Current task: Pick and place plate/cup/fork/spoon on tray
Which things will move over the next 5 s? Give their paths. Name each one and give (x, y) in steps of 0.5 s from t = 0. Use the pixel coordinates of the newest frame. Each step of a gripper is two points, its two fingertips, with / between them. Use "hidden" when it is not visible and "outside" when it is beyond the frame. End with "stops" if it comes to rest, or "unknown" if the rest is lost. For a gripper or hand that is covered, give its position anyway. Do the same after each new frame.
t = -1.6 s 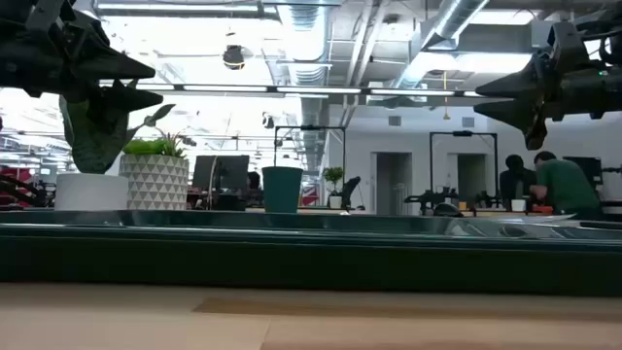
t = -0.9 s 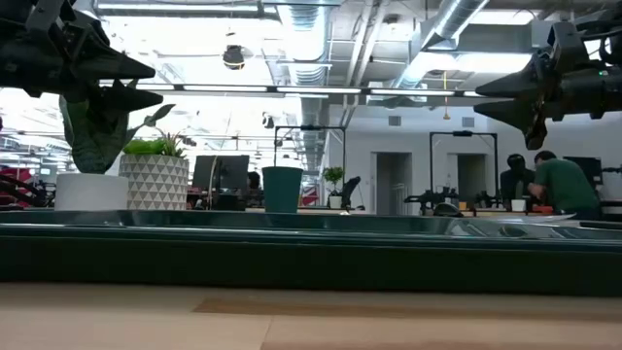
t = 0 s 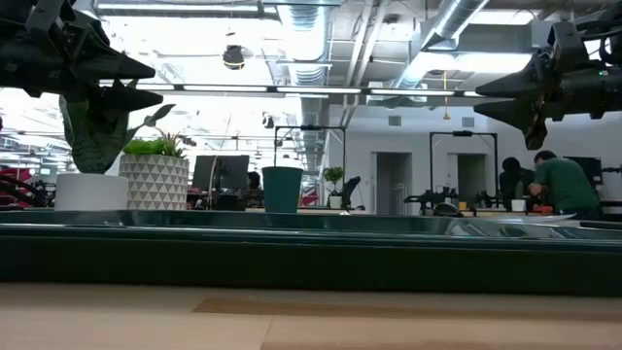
robot's left gripper: (161, 101)/(153, 79) (161, 101)/(154, 76) (163, 96)/(161, 62) (165, 97)/(166, 64) (165, 40)/(157, 6) outside outside outside outside outside outside
robot's right gripper: (476, 95)/(474, 112) (476, 95)/(474, 112) (476, 95)/(474, 112) (476, 79)/(474, 102) (489, 16)/(483, 42) (472, 29)/(476, 50) (555, 102)/(561, 120) outside outside outside outside

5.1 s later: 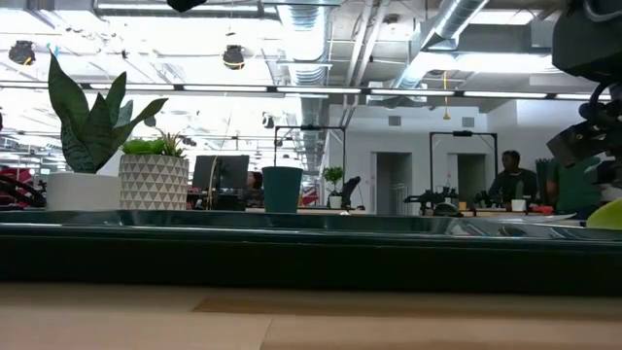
lime green plate: (612, 217) (598, 197) hidden hidden hidden hidden hidden hidden (613, 199) (603, 140) (526, 78)
dark green tray: (314, 253) (314, 253) (314, 253) (314, 253) (314, 253) (314, 253) (310, 252) (304, 251) (298, 251) stops
robot's left gripper: outside outside outside outside outside outside outside outside outside outside (250, 1)/outside
robot's right gripper: outside outside outside outside outside outside outside outside outside outside (606, 64)/(606, 64)

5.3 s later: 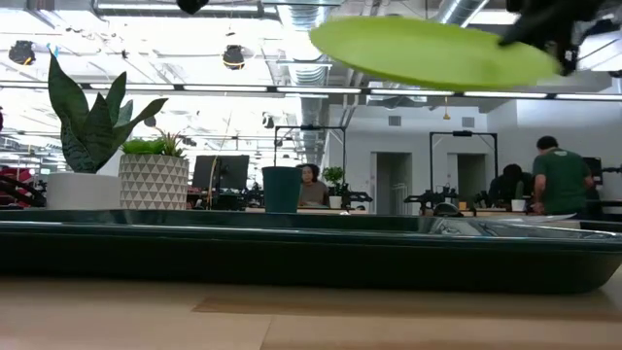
lime green plate: (433, 53) (385, 32) (382, 27) (371, 34) (347, 56) (323, 78) (333, 103) (344, 129) (365, 163) (382, 184) (380, 190)
robot's left gripper: outside (289, 8)/outside (301, 27)/outside (299, 16)/(300, 12) (290, 10)/(290, 10) (255, 54)/(255, 54) (259, 84)/(259, 84) (250, 104)/(250, 104) (260, 130)/(260, 130) (262, 146)/(262, 146) (263, 155)/(268, 149)
robot's right gripper: (497, 40)/(497, 40) (461, 29)/(461, 30) (461, 27)/(461, 28) (458, 22)/(458, 24) (461, 33)/(465, 50) (491, 78)/(500, 94) (500, 72)/(506, 88) (502, 72)/(507, 87) (500, 90)/(505, 102) (508, 95)/(512, 107) (508, 96)/(512, 108)

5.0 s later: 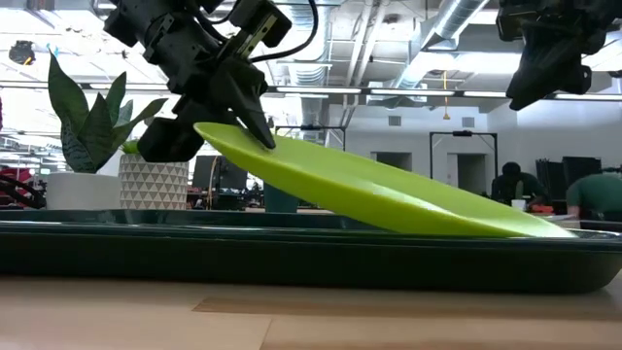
lime green plate: (380, 190) (348, 190) (343, 203) (345, 211) (347, 217) (350, 224) stops
robot's left gripper: (263, 155)/(268, 149) (254, 167)/(271, 149) (244, 181)/(269, 159) (224, 194)/(251, 175) (243, 165)/(267, 145) (289, 109)/(305, 84) (306, 118)/(322, 93) (309, 4)/outside (206, 19)/outside (218, 38)/(227, 13) (221, 50)/(232, 25)
robot's right gripper: (508, 96)/(512, 108) (508, 96)/(512, 108) (508, 96)/(512, 108) (508, 96)/(512, 108) (508, 96)/(512, 108) (488, 100)/(495, 110) (435, 146)/(448, 150) (424, 186)/(437, 189) (410, 193)/(419, 194) (398, 211)/(421, 211) (403, 233)/(424, 231)

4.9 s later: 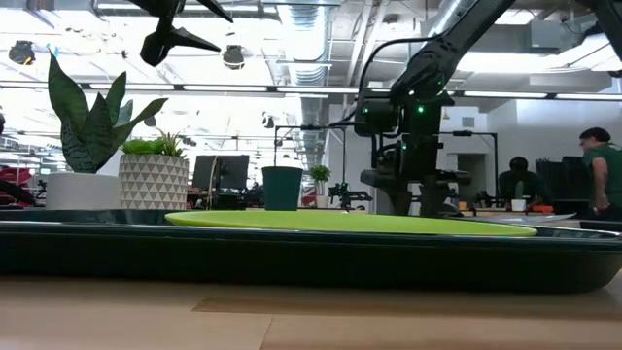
fork with peach handle: hidden hidden hidden (367, 135) (349, 127) (340, 118) (339, 117) (338, 115) (332, 107) (246, 43) (153, 38)
robot's left gripper: (221, 50)/(232, 25) (221, 50)/(232, 25) (225, 51)/(236, 26) (266, 70)/(278, 45) (288, 115)/(303, 92) (289, 116)/(305, 94) (294, 122)/(308, 103) (300, 112)/(301, 111) (302, 111)/(302, 111) (291, 55)/(291, 55) (198, 46)/(198, 46)
robot's right gripper: (400, 232)/(423, 231) (415, 233)/(420, 233) (402, 181)/(407, 182) (368, 132)/(372, 135) (349, 129)/(353, 133) (342, 116)/(347, 121) (341, 114)/(346, 119) (341, 114)/(346, 119) (338, 88)/(360, 115) (395, 47)/(410, 77) (393, 65)/(409, 90)

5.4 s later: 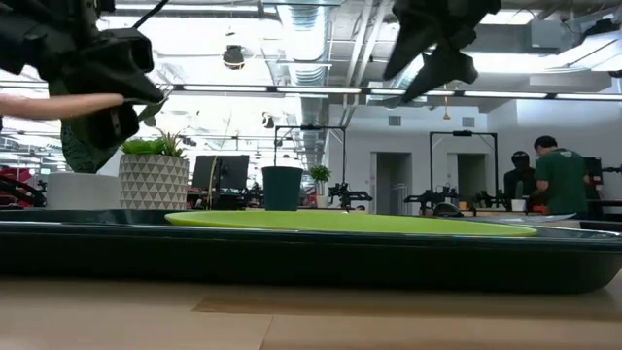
fork with peach handle: (70, 105) (84, 143) (113, 155) (129, 158) (137, 165) (138, 172) (133, 177) (127, 182) (122, 188) (127, 194) (131, 201)
robot's left gripper: (160, 100)/(160, 100) (161, 110)/(161, 110) (168, 113)/(168, 113) (176, 117)/(176, 117) (176, 128)/(176, 128) (178, 130)/(178, 130) (179, 133)/(179, 133) (175, 136)/(175, 136) (176, 147)/(176, 147) (176, 173)/(176, 173) (178, 178)/(178, 178)
robot's right gripper: (385, 76)/(403, 100) (379, 82)/(400, 106) (371, 88)/(393, 113) stops

